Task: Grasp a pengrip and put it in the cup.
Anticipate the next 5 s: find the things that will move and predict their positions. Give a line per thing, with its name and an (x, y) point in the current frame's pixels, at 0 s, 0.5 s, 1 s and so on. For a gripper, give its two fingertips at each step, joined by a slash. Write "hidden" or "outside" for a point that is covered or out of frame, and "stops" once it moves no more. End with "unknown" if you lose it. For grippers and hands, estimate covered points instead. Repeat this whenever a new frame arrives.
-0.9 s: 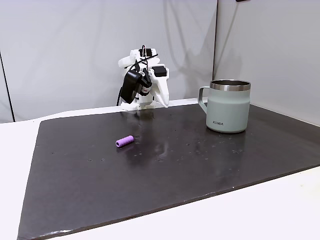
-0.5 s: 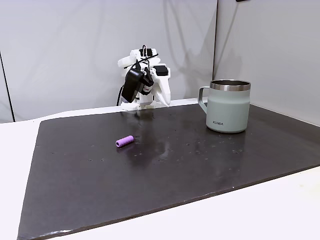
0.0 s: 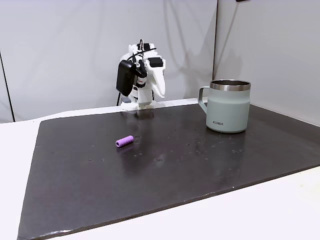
white robot gripper: (163, 97)/(162, 97) (140, 102)/(138, 101) (124, 113)/(124, 111) (116, 128)/(116, 126) (115, 134)/(115, 131) (113, 134)/(113, 131) (109, 130)/(109, 128) (109, 128)/(107, 125) (133, 133)/(126, 130) (138, 139)/(126, 134) (129, 146)/(119, 139)

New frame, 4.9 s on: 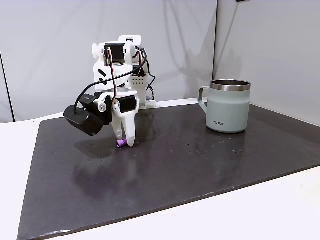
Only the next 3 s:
purple pen grip: (125, 142) (123, 140) (134, 102) (175, 70) (207, 45) hidden hidden
white robot gripper: (131, 146)/(119, 139) (121, 143)/(118, 140) (133, 104)/(129, 101) (174, 72)/(170, 70) (211, 47)/(204, 48) (229, 53)/(214, 58) (248, 59)/(224, 69)

